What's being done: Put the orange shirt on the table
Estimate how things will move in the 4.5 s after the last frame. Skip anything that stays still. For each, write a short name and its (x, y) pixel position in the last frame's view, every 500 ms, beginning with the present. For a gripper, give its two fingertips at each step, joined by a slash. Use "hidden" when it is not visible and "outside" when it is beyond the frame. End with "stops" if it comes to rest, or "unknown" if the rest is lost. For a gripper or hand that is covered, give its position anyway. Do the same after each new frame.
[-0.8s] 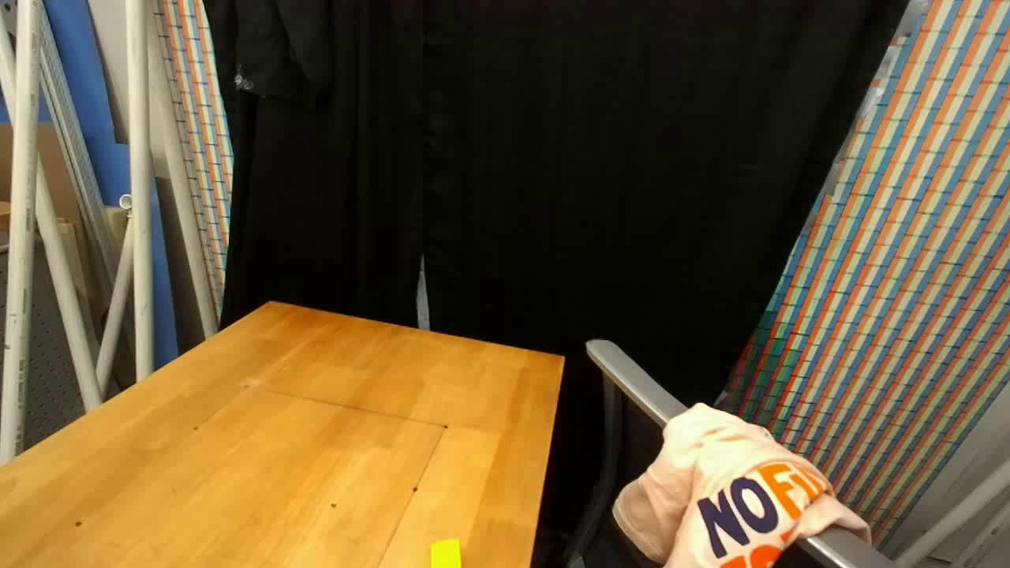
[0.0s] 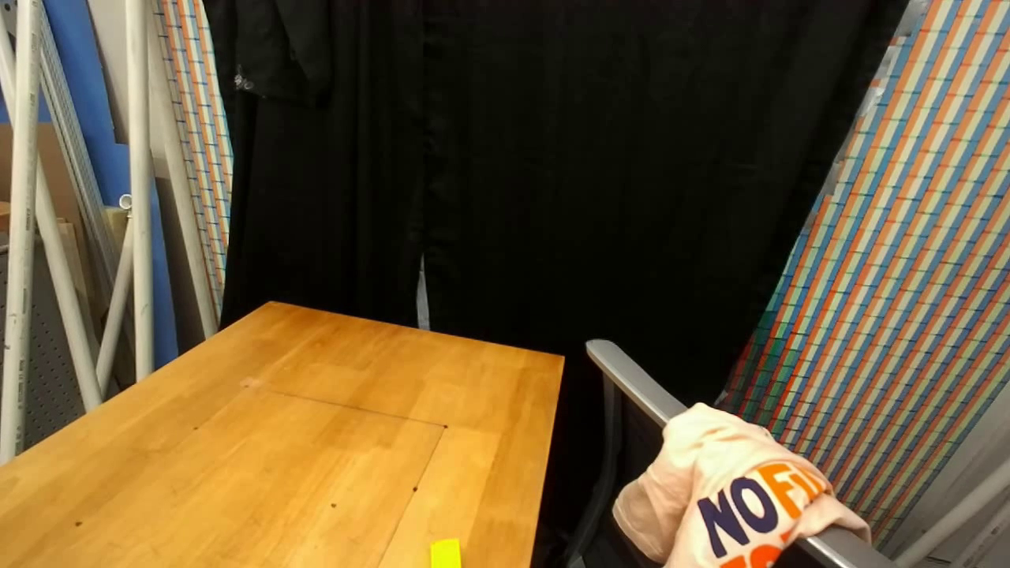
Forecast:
light orange printed shirt: (731, 502) (731, 502) (731, 502) (720, 494) (702, 481) (693, 447) (610, 335) (547, 354) (502, 454) (477, 513)
gripper: outside (939, 382)/(980, 446) (814, 422)/(845, 487) (755, 450)/(774, 504) (735, 436)/(741, 456) (737, 376)/(744, 392) (680, 203)/(691, 221) (576, 222)/(580, 237) (558, 219)/(565, 247) (560, 219)/(567, 247)

